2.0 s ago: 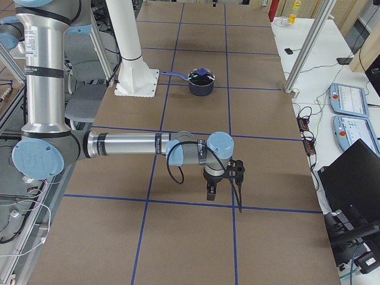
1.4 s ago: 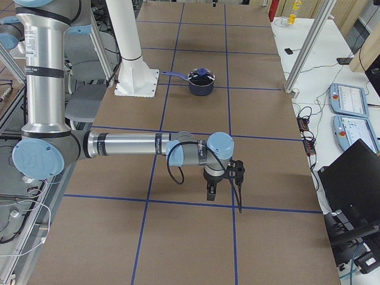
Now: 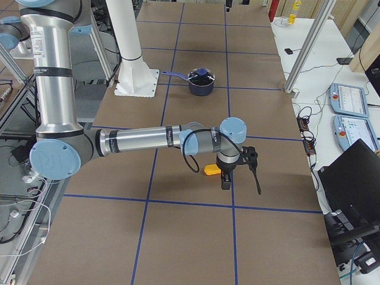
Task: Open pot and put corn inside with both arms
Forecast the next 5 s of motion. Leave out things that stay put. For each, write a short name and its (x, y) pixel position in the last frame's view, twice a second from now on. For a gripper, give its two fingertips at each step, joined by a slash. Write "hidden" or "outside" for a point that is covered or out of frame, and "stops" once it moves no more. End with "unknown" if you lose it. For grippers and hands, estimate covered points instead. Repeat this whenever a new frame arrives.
robot's left gripper: (230, 7)/(228, 11) (233, 15)/(231, 19) (231, 22)/(230, 26) (229, 31)/(229, 35) (225, 39)/(225, 45) (223, 48)/(223, 55) (219, 55)/(218, 63) (211, 62)/(209, 69) (207, 65)/(204, 73) (205, 67)/(202, 75) (203, 68)/(200, 75)
robot's right gripper: (223, 168)/(224, 187) (225, 169)/(227, 188) (226, 168)/(228, 187) (228, 167)/(232, 186) (226, 164)/(230, 183) (223, 159)/(228, 177) (222, 159)/(228, 176) (222, 161)/(226, 179) (221, 163)/(226, 181) (221, 165)/(226, 183) (221, 167)/(226, 184)

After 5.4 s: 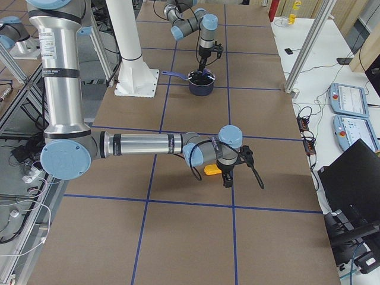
glass pot lid with blue knob: (201, 75) (201, 75) (201, 75) (201, 75) (201, 73) (201, 72) (202, 68) (205, 59) (209, 50) (212, 44) (215, 38)
robot's left gripper: (203, 68)/(200, 75) (202, 69)/(199, 75) (201, 69)/(199, 75) (201, 70)/(199, 75) (201, 70)/(199, 75) (201, 68)/(199, 74) (201, 63)/(198, 67) (205, 54)/(202, 58) (209, 43)/(206, 47) (213, 35)/(209, 39) (217, 29)/(213, 32)
robot's right gripper: (221, 167)/(226, 184) (221, 167)/(226, 184) (221, 167)/(226, 184) (221, 167)/(226, 184) (221, 166)/(226, 184) (221, 166)/(226, 184) (221, 165)/(226, 182) (220, 161)/(225, 178) (222, 157)/(228, 172) (219, 156)/(226, 170) (215, 161)/(221, 175)

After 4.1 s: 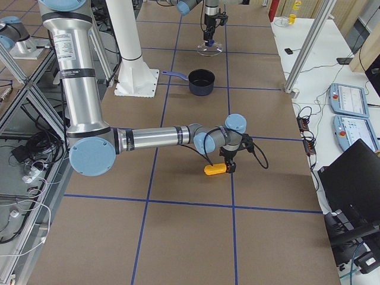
glass pot lid with blue knob: (210, 48) (213, 42) (216, 37) (217, 34) (217, 34) (215, 33) (215, 30) (215, 31) (215, 33) (215, 35) (215, 37)
yellow corn cob: (217, 169) (217, 169) (217, 169) (218, 168) (221, 160) (224, 136) (216, 98) (211, 84) (207, 77) (203, 70) (201, 69)
robot's left gripper: (210, 42)/(207, 46) (214, 34)/(210, 37) (217, 28)/(213, 32) (218, 27)/(214, 30) (218, 27)/(214, 30) (217, 26)/(212, 30) (217, 23)/(212, 27) (215, 22)/(211, 25) (215, 26)/(211, 29) (215, 28)/(212, 32) (215, 31)/(211, 34)
robot's right gripper: (222, 156)/(228, 171) (218, 157)/(225, 171) (214, 162)/(220, 176) (214, 167)/(218, 174) (217, 161)/(221, 167) (222, 134)/(225, 140) (215, 95)/(217, 100) (206, 75)/(208, 80) (201, 67)/(203, 72) stops

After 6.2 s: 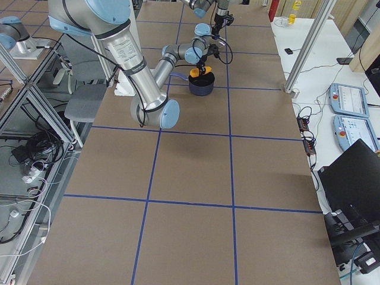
yellow corn cob: (200, 71) (200, 76) (199, 81) stops
robot's left gripper: (216, 35)/(213, 38) (216, 35)/(213, 38) (217, 33)/(212, 38) (221, 26)/(217, 30) (226, 13)/(222, 18) (222, 3)/(219, 9) (220, 1)/(217, 6) (218, 0)/(216, 6) outside/(214, 4) stops
robot's right gripper: (198, 70)/(200, 75) (198, 66)/(202, 77) (198, 66)/(203, 77) (206, 72)/(210, 83) (212, 78)/(216, 89) (216, 77)/(220, 88) (223, 77)/(227, 89) (242, 76)/(245, 90) (248, 105)/(252, 119) (237, 133)/(240, 149) (227, 152)/(227, 170)

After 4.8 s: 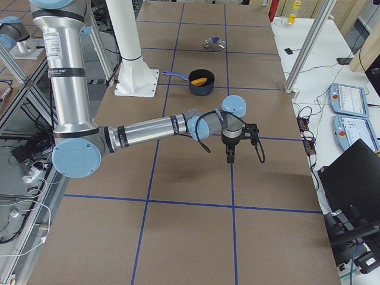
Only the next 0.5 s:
robot's right gripper: (229, 145)/(230, 162) (226, 165)/(227, 184)

